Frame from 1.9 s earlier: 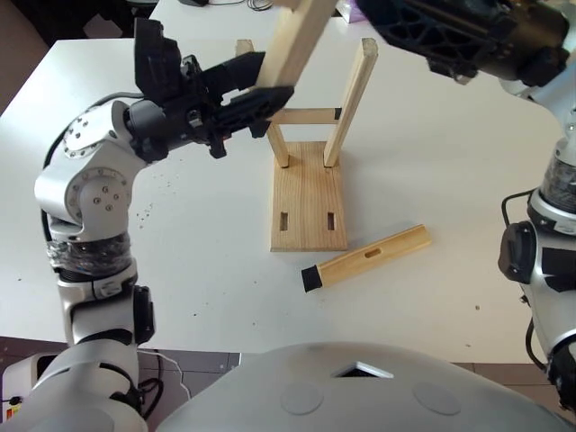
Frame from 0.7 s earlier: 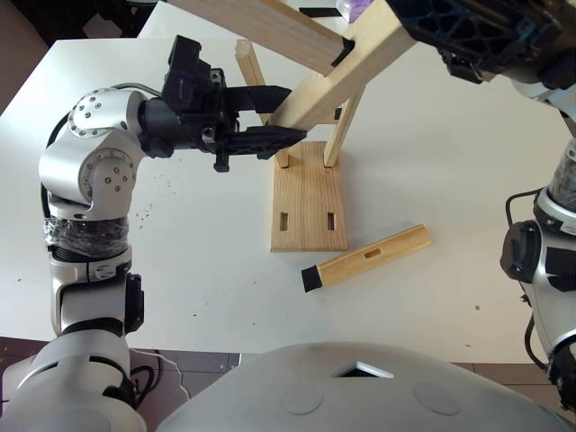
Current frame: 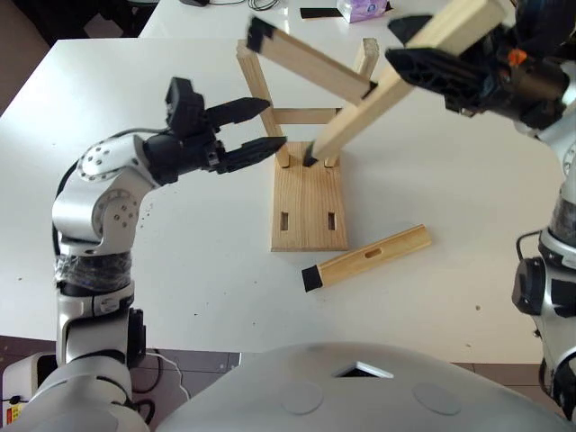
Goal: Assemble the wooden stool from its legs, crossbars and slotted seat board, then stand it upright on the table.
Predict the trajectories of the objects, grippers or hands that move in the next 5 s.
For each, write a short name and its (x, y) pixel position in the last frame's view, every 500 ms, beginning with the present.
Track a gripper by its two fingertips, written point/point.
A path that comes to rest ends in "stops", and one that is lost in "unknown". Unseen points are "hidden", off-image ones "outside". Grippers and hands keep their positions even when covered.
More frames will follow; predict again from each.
wooden stool seat with two legs attached: (308, 158) (308, 158) (308, 156) (307, 152) (304, 147) (300, 139) (304, 134) stops
wooden leg with crossbar: (376, 78) (369, 161) (366, 178) (360, 179) (348, 177) (342, 169) (347, 159) stops
left gripper: (270, 103)/(287, 139) (154, 91)/(173, 84) (135, 90)/(154, 74) (148, 96)/(167, 81) (165, 104)/(186, 90) (160, 114)/(181, 101) (130, 134)/(151, 119) (141, 129)/(166, 119) (146, 163)/(171, 152) (150, 203)/(173, 188) (156, 221)/(177, 204)
right gripper: (388, 23)/(384, 53) (367, 128)/(363, 157) (358, 151)/(355, 180) (350, 156)/(349, 185) (338, 157)/(338, 184) (360, 148)/(357, 177) (433, 140)/(426, 173) (396, 212)/(394, 243) (347, 230)/(343, 262) (309, 249)/(302, 281) (334, 267)/(333, 302)

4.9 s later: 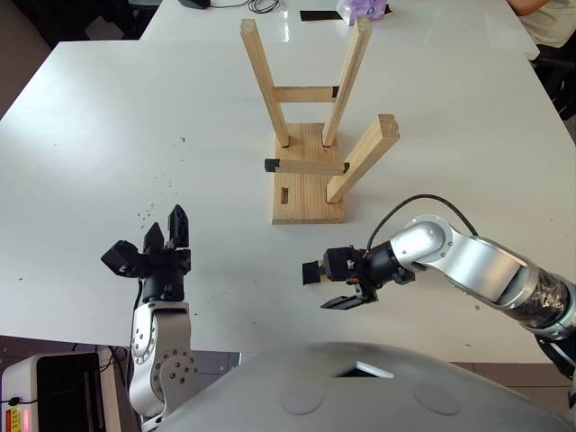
slotted wooden leg with black tip: (369, 263) (377, 211) (373, 192) (376, 187) (379, 183) (378, 183) (385, 170) hidden (371, 13) (356, 35) (348, 46)
left gripper: (157, 221)/(177, 204) (153, 220)/(174, 203) (157, 212)/(177, 195) (158, 194)/(178, 178) (158, 179)/(178, 164) (156, 175)/(176, 161) (121, 148)/(142, 130) outside outside outside (239, 0)/(284, 0)
right gripper: (323, 272)/(320, 307) (377, 249)/(383, 283) (396, 219)/(394, 243) (396, 199)/(383, 214) (396, 185)/(376, 193) (399, 196)/(379, 205) (402, 185)/(382, 192) outside (378, 0)/(364, 47) (379, 37)/(366, 87) (377, 53)/(366, 104)

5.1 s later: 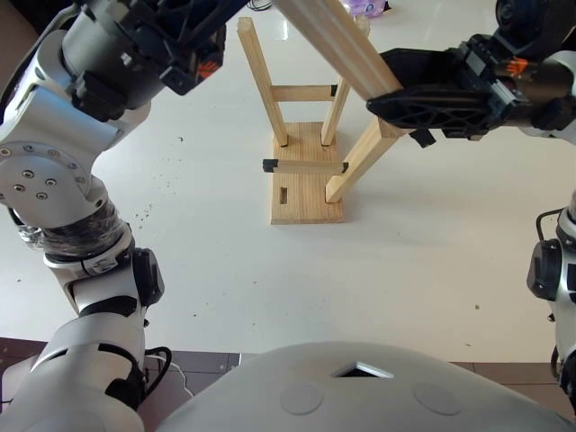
wooden stool seat with two legs attached: (308, 134) (308, 134) (308, 134) (308, 134) (310, 135) (312, 136) (313, 137) (313, 138) (313, 138) (312, 141) (303, 149)
wooden leg with crossbar: (351, 160) (351, 160) (351, 160) (353, 160) (358, 161) (363, 161) (366, 161) (369, 161) (370, 161) (370, 164) (362, 172)
slotted wooden leg with black tip: (347, 47) (291, 78) (236, 110) (209, 136) (227, 154) (244, 172) (246, 174) (241, 167) (246, 166) (250, 170) (249, 177)
left gripper: (239, 0)/(284, 0) (229, 39)/(262, 47) (220, 78)/(241, 94) (222, 109)/(235, 132) (242, 130)/(252, 155) (261, 151)/(269, 178) (264, 154)/(271, 182) (258, 146)/(264, 173) (263, 145)/(269, 172) (269, 152)/(273, 180) (271, 160)/(274, 187)
right gripper: (376, 54)/(366, 105) (412, 33)/(400, 65) (447, 12)/(433, 24) (466, 0)/(450, 0) (460, 0)/(445, 0) (454, 0)/(440, 0) (457, 0)/(444, 0) (462, 0)/(451, 0) (455, 0)/(447, 0) (454, 0)/(447, 1) (450, 1)/(444, 2)

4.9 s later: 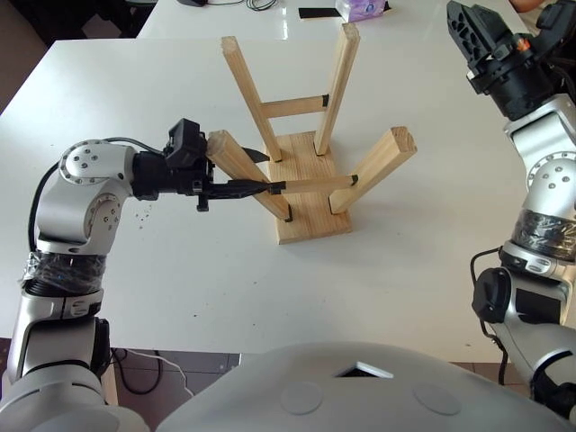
wooden stool seat with two legs attached: (302, 149) (303, 149) (304, 145) (307, 141) (301, 137) (295, 135) (293, 138) (300, 142) stops
wooden leg with crossbar: (362, 172) (362, 172) (362, 168) (364, 162) (360, 151) (355, 148) (348, 159) (356, 164) stops
slotted wooden leg with black tip: (248, 175) (253, 182) (258, 176) (267, 170) (270, 168) (265, 165) (254, 172) (261, 177) stops
left gripper: (270, 158)/(273, 185) (275, 166)/(280, 192) (281, 161)/(285, 187) (289, 155)/(292, 182) (290, 152)/(296, 177) (283, 150)/(290, 175) (274, 157)/(278, 183) (278, 172)/(285, 203) (215, 120)/(237, 158) (216, 21)/(236, 29) (253, 22)/(266, 23)
right gripper: (455, 1)/(448, 3) (431, 0)/(425, 0) outside (294, 63)/(289, 67) (328, 67)/(324, 71) (421, 73)/(417, 75) (398, 92)/(393, 96) (437, 19)/(431, 20) (461, 0)/(454, 0) (398, 0)/(392, 0) (369, 21)/(363, 23)

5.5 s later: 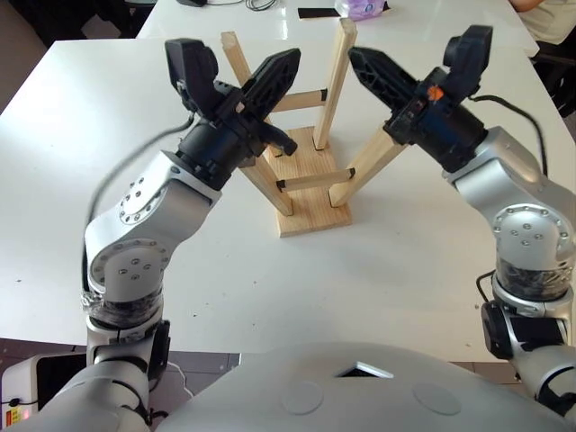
wooden stool seat with two legs attached: (302, 143) (304, 142) (306, 141) (328, 161) (354, 185) (353, 175) (351, 169) (348, 168) stops
wooden leg with crossbar: (358, 165) (359, 166) (360, 166) (308, 168) (243, 169) (250, 147) (254, 134) (251, 133) stops
slotted wooden leg with black tip: (264, 177) (265, 176) (265, 174) (263, 203) (260, 240) (257, 218) (253, 204) (250, 203) (248, 197) (247, 198) (241, 197)
left gripper: (294, 49)/(300, 51) (264, 132)/(268, 135) (234, 216)/(237, 218) (249, 221)/(251, 224) (275, 208)/(276, 212) (232, 214)/(235, 217) (217, 220)/(220, 223) (242, 227)/(244, 230) (250, 231)/(252, 234) (251, 233)/(253, 236) (247, 231)/(248, 235)
right gripper: (353, 47)/(348, 51) (356, 95)/(352, 99) (359, 143)/(356, 147) (331, 193)/(330, 196) (296, 242)/(295, 246) (371, 219)/(369, 222) (408, 207)/(406, 210) (387, 213)/(386, 217) (383, 216)/(383, 219) (383, 218)/(383, 222) (380, 221)/(379, 224)

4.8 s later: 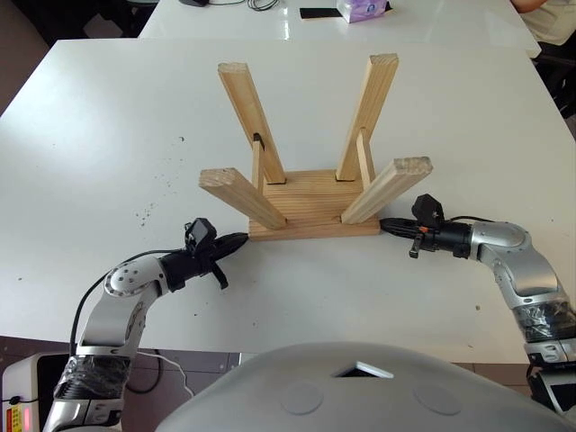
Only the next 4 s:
wooden stool seat with two legs attached: (345, 170) (345, 170) (347, 168) (347, 182) (345, 187) (341, 188) (337, 189) stops
wooden leg with crossbar: (251, 131) (252, 128) (253, 131) (261, 138) (272, 161) (274, 166) (277, 171) stops
slotted wooden leg with black tip: (241, 198) (240, 195) (246, 198) (235, 175) (249, 136) (256, 134) (263, 131) stops
left gripper: (247, 234)/(248, 238) (247, 228)/(248, 231) (249, 229)/(251, 233) (239, 241)/(240, 245) (228, 232)/(229, 237) (217, 230)/(219, 233) (206, 227)/(208, 230) (216, 222)/(218, 230) (240, 215)/(242, 234)
right gripper: (380, 220)/(379, 224) (380, 221)/(379, 225) (383, 218)/(382, 221) (392, 245)/(391, 249) (409, 232)/(409, 238) (415, 228)/(414, 233) (421, 224)/(420, 228) (412, 221)/(410, 230) (393, 219)/(390, 237)

